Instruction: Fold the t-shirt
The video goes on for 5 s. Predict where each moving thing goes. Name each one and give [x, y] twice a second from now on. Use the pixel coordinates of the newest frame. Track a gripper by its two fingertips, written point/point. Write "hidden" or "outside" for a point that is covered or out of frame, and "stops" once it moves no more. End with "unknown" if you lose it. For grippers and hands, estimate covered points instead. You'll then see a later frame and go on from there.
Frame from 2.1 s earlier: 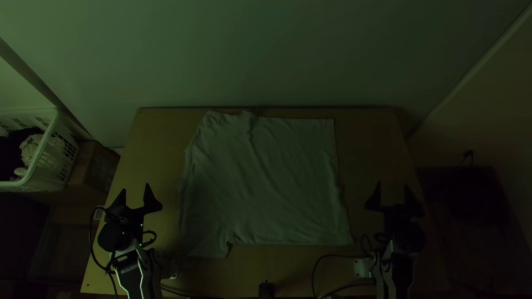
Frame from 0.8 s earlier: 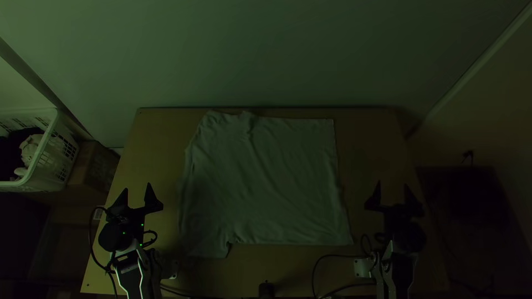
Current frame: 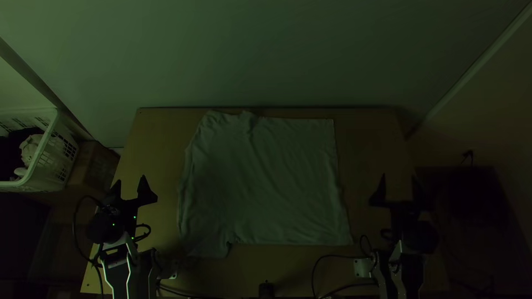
robot's left gripper: [120, 180]/[147, 174] [106, 140]/[135, 135] [128, 109]/[156, 107] [151, 97]/[177, 97] [168, 101]/[190, 101] [177, 103]/[197, 103] [187, 105]/[206, 106] [188, 107]/[207, 107] [190, 108]/[209, 109] [197, 114]/[215, 116] [198, 113]/[215, 115]
robot's right gripper: [382, 172]/[412, 174] [390, 139]/[423, 140] [381, 104]/[412, 103] [364, 88]/[393, 85] [343, 89]/[366, 86] [332, 98]/[352, 98] [324, 109]/[343, 111] [317, 119]/[335, 121] [318, 120]/[336, 123] stops

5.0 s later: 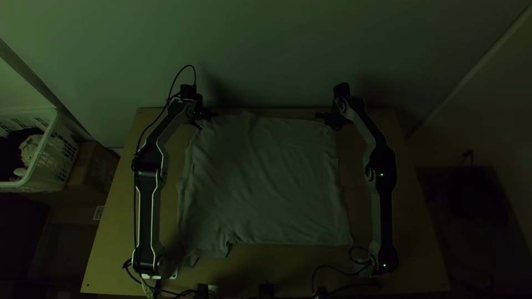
light grey t-shirt: [262, 183] [262, 182] [262, 182] [262, 182] [262, 186] [262, 189] [262, 193] stops
robot's left gripper: [198, 113]/[215, 115] [193, 111]/[211, 112] [186, 105]/[205, 105] [183, 111]/[202, 110] [178, 118]/[198, 117] [174, 127]/[195, 126] [182, 141]/[185, 141] [175, 156]/[195, 155] [175, 158]/[196, 158] [166, 182]/[189, 185] [162, 207]/[186, 212]
robot's right gripper: [319, 122]/[337, 125] [321, 119]/[340, 122] [322, 116]/[341, 119] [324, 110]/[344, 113] [324, 122]/[344, 124] [325, 130]/[345, 132] [325, 140]/[346, 142] [326, 153]/[347, 154] [331, 154]/[353, 155] [335, 155]/[359, 156] [333, 173]/[357, 174]

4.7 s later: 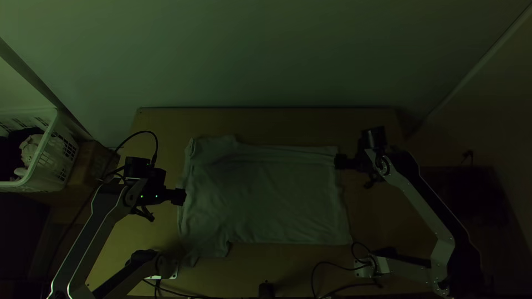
robot's left gripper: [164, 191]/[187, 195] [161, 214]/[184, 221] [160, 227]/[182, 237] [163, 231]/[184, 242] [168, 232]/[188, 243] [172, 227]/[192, 239] [173, 224]/[192, 235] [171, 223]/[191, 233] [169, 221]/[189, 230] [170, 215]/[190, 224] [169, 201]/[190, 208]
robot's right gripper: [336, 160]/[359, 162] [331, 186]/[354, 186] [328, 203]/[352, 201] [330, 208]/[354, 206] [334, 209]/[357, 208] [334, 219]/[358, 218] [339, 233]/[362, 229] [337, 238]/[360, 234] [335, 240]/[357, 235] [331, 230]/[353, 225] [330, 219]/[353, 216]

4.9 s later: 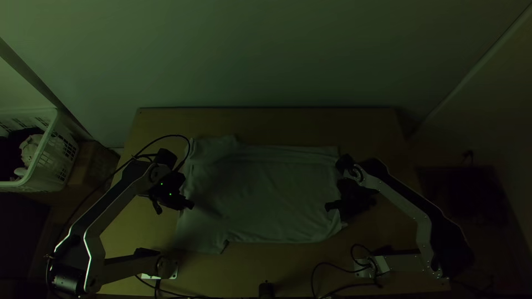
light grey t-shirt: [258, 194] [258, 185] [258, 176] [258, 166] stops
robot's left gripper: [170, 205]/[191, 213] [165, 187]/[186, 193] [172, 176]/[175, 177] [166, 157]/[187, 161] [181, 147]/[181, 147] [174, 145]/[192, 144] [171, 152]/[187, 147] [173, 164]/[184, 157] [179, 170]/[188, 161] [194, 167]/[203, 161] [198, 163]/[211, 159]
robot's right gripper: [330, 221]/[352, 217] [332, 201]/[355, 200] [330, 180]/[352, 180] [330, 161]/[351, 162] [326, 150]/[346, 151] [327, 142]/[347, 143] [334, 130]/[354, 135] [341, 120]/[362, 125] [337, 124]/[358, 130] [335, 126]/[357, 131] [332, 129]/[354, 133]

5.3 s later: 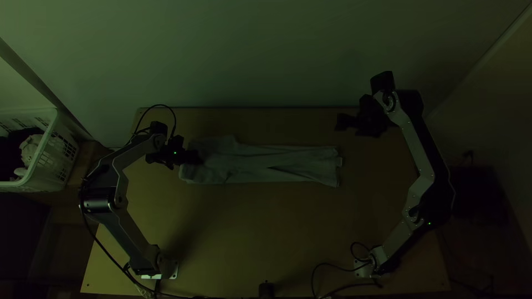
light grey t-shirt: [258, 163] [217, 164] [185, 164] [196, 164] [211, 164] [228, 164] [237, 164] [241, 163] stops
robot's left gripper: [194, 165]/[208, 161] [150, 164]/[167, 159] [117, 163]/[136, 158] [130, 151]/[153, 151] [174, 140]/[196, 145] [213, 144]/[233, 153] [248, 154]/[263, 168] [262, 145]/[279, 159] [260, 143]/[278, 158] [207, 99]/[233, 109] [138, 92]/[171, 96]
robot's right gripper: [333, 129]/[354, 133] [335, 128]/[357, 133] [339, 125]/[361, 129] [347, 129]/[369, 135] [352, 134]/[374, 140] [356, 139]/[378, 145] [352, 147]/[373, 153] [339, 155]/[360, 159] [338, 154]/[359, 158] [363, 123]/[388, 126] [406, 97]/[440, 99]

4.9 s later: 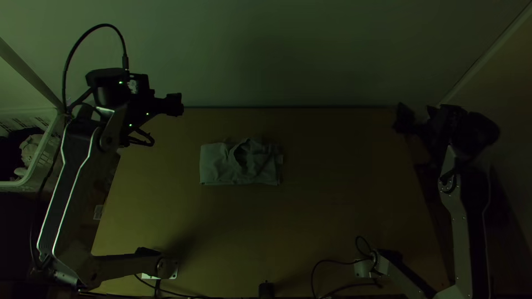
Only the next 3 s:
robot's left gripper: [152, 89]/[183, 94] [104, 114]/[141, 115] [97, 152]/[135, 152] [121, 170]/[154, 170] [140, 178]/[168, 178] [144, 181]/[171, 181] [144, 181]/[171, 181]
robot's right gripper: [397, 100]/[428, 103] [430, 101]/[470, 105] [425, 129]/[465, 134] [395, 163]/[431, 165] [380, 175]/[409, 178] [382, 180]/[410, 185] [382, 180]/[410, 185]

